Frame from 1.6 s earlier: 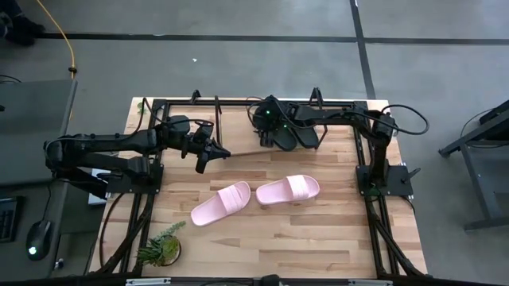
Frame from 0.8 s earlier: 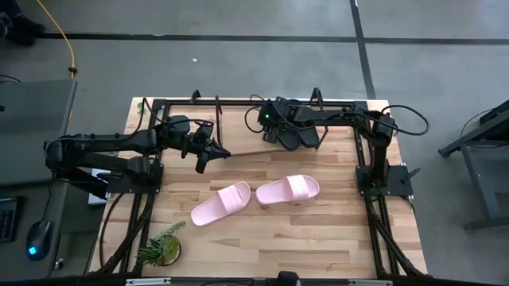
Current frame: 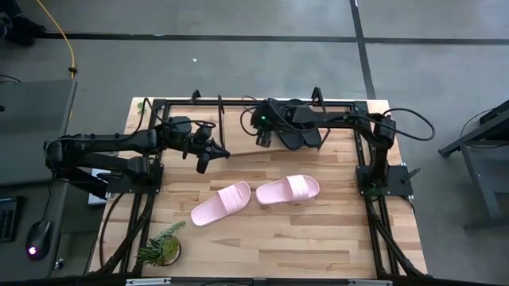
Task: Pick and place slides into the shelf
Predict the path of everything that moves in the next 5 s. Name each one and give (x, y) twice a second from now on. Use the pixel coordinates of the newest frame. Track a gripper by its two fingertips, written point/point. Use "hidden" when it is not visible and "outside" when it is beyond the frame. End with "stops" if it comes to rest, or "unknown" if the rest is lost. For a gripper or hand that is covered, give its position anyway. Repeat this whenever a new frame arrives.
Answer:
robot's left gripper: (229, 154)/(229, 154) (228, 158)/(228, 158) (231, 149)/(231, 151) (227, 161)/(225, 169) (225, 181)/(222, 189) (228, 179)/(224, 187) stops
robot's right gripper: (256, 127)/(258, 118) (251, 143)/(253, 133) (251, 157)/(253, 146) (250, 184)/(252, 173) (261, 196)/(263, 185) (268, 188)/(273, 179) (272, 191)/(278, 182) (278, 194)/(284, 185) (285, 192)/(292, 183) (289, 193)/(297, 185) (293, 192)/(300, 184)

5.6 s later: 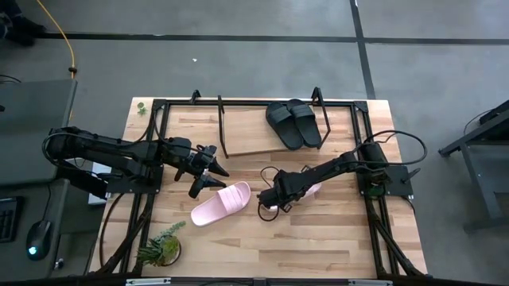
pink slide sandal: (292, 193) (289, 193) (286, 193) (283, 193) (280, 193) (265, 190) (263, 181) (256, 176) (249, 171) stops
robot's left gripper: (228, 177)/(226, 185) (229, 175)/(226, 184) (229, 180)/(226, 190) (229, 186)/(225, 196) (231, 186)/(228, 196) stops
robot's right gripper: (299, 189)/(300, 188) (302, 187)/(302, 187) (295, 184)/(295, 184) (288, 183)/(288, 183) (287, 179)/(287, 179) (271, 178)/(271, 178) (267, 167)/(267, 167) (263, 158)/(263, 158) (254, 154)/(254, 154) (254, 156)/(254, 156) (250, 158)/(250, 158)

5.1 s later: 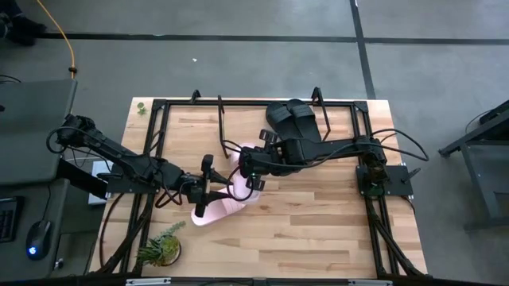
pink slide sandal: (247, 173) (246, 174) (246, 174) (246, 175) (245, 176) (243, 176) (241, 172) (243, 166) (246, 162) (243, 167) (237, 187)
robot's left gripper: (233, 186)/(231, 196) (241, 186)/(239, 197) (250, 189)/(248, 199) (249, 188)/(249, 191) (249, 187)/(248, 192) (246, 181)/(245, 185) (246, 183)/(245, 185) (250, 182)/(249, 184) (252, 174)/(251, 176) (252, 179)/(251, 180) (243, 199)/(243, 201)
robot's right gripper: (250, 158)/(250, 158) (250, 158)/(250, 158) (250, 159)/(250, 159) (250, 159)/(250, 159) (249, 162)/(250, 156) (246, 148)/(248, 140) (249, 158)/(251, 150) (254, 180)/(255, 171) (256, 184)/(257, 176) (256, 178)/(257, 170) (250, 174)/(251, 165)

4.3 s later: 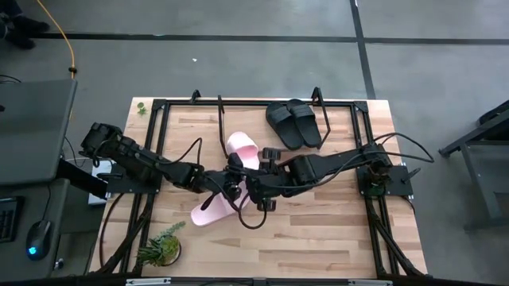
pink slide sandal: (246, 160) (240, 179) (225, 199) (205, 215) (198, 221) (191, 227) (188, 230) (187, 231) (188, 226) (194, 213) (204, 200)
robot's left gripper: (252, 173)/(251, 174) (248, 192)/(248, 194) (224, 215)/(224, 217) (192, 229)/(192, 232) (178, 240)/(178, 243) (171, 242)/(172, 245) (170, 244)/(170, 247) (171, 243)/(172, 246) (174, 239)/(174, 245) (185, 222)/(186, 229) (188, 201)/(192, 216)
robot's right gripper: (256, 182)/(256, 174) (256, 171)/(257, 163) (245, 185)/(245, 176) (243, 198)/(241, 190) (236, 199)/(234, 190) (232, 201)/(230, 192) (223, 215)/(219, 206) (214, 212)/(211, 203) (213, 208)/(212, 208) (220, 192)/(220, 192) (231, 178)/(231, 178)

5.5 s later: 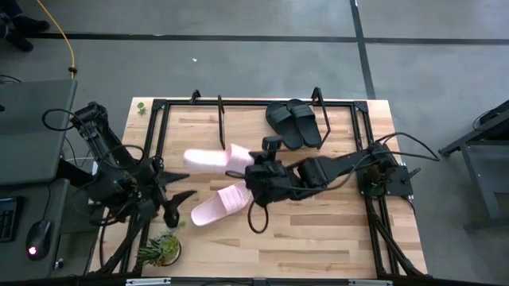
pink slide sandal: (224, 160) (239, 124) (248, 113) (254, 107) (253, 114) (252, 122) (256, 123) (261, 123) stops
robot's left gripper: (191, 176)/(197, 189) (201, 144)/(207, 157) (214, 140)/(216, 151) (217, 139)/(218, 150) (218, 134)/(219, 144) stops
robot's right gripper: (250, 154)/(250, 154) (264, 124)/(264, 124) (271, 107)/(271, 107) (271, 110)/(271, 110) (270, 120)/(270, 120) (267, 130)/(267, 130) (276, 133)/(276, 133) (272, 134)/(273, 132) (270, 138)/(274, 130) (268, 139)/(273, 131) (256, 139)/(258, 130)

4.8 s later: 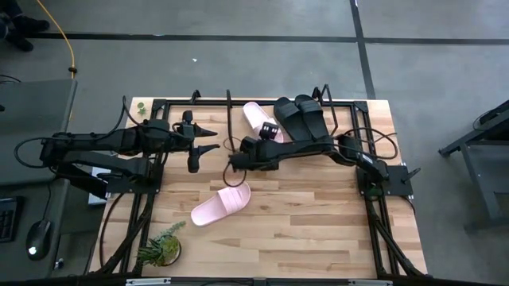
pink slide sandal: (263, 124) (263, 124) (265, 126) (266, 127) (267, 128) (272, 126) stops
robot's right gripper: (263, 140)/(266, 131) (249, 147)/(249, 137) (244, 141)/(243, 131) (241, 136)/(240, 127) (248, 134)/(247, 125) (258, 127)/(259, 117) (246, 130)/(246, 121) (245, 126)/(244, 117) (248, 124)/(249, 115) (256, 121)/(259, 112) (255, 122)/(257, 113)

